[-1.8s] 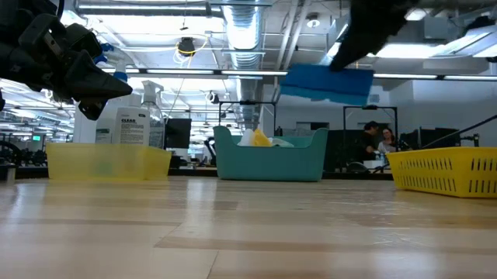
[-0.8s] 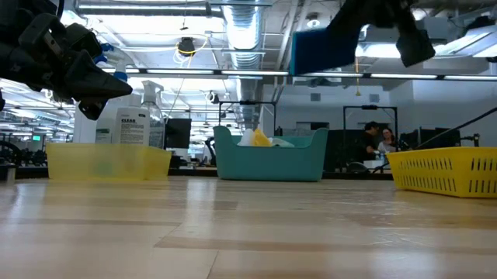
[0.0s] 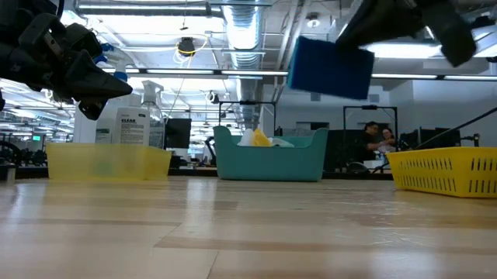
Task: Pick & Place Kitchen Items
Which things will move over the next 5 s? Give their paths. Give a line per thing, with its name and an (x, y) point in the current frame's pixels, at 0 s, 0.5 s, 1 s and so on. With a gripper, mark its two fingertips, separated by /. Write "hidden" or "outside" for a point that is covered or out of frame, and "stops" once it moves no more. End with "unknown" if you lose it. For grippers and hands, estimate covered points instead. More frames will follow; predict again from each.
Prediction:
blue sponge: (331, 67) (391, 80) (425, 78) (425, 107) (432, 115) (437, 121) (442, 128) (446, 134) (448, 133) (452, 115) (453, 120)
robot's right gripper: (337, 48)/(337, 48) (394, 63)/(394, 63) (429, 68)/(429, 68) (432, 99)/(432, 99) (436, 104)/(436, 104) (444, 112)/(444, 112) (444, 117)/(444, 117) (448, 124)/(448, 124) (451, 124)/(451, 124) (455, 104)/(455, 104) (455, 102)/(455, 102)

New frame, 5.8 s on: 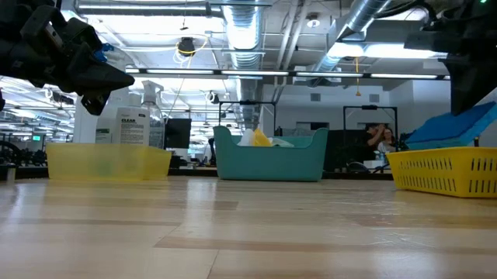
blue sponge: (454, 127) (453, 128) (452, 128) (453, 133) (456, 138) (458, 149) stops
robot's right gripper: (456, 114)/(456, 114) (457, 115)/(457, 115) (452, 115)/(452, 115) (454, 122)/(454, 122) (460, 124)/(463, 124) (458, 123)/(474, 122) (405, 101)/(415, 106) (299, 88)/(300, 91) (321, 44)/(321, 44) (381, 30)/(381, 30) (386, 25)/(386, 25)

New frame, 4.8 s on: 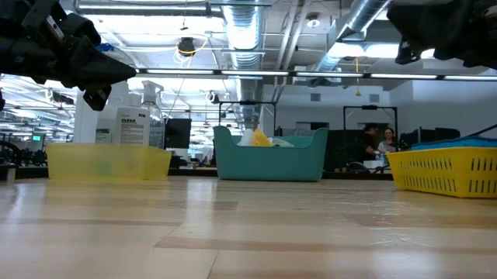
robot's left gripper: (135, 75)/(135, 75) (135, 75)/(135, 75) (135, 75)/(135, 75) (135, 76)/(135, 75) (135, 76)/(135, 75) (135, 76)/(135, 75) (135, 76)/(135, 75) (121, 36)/(121, 36) (121, 30)/(121, 30) (118, 23)/(118, 22) (117, 15)/(117, 15)
robot's right gripper: (389, 13)/(389, 13) (383, 42)/(383, 42) (394, 73)/(394, 73) stops

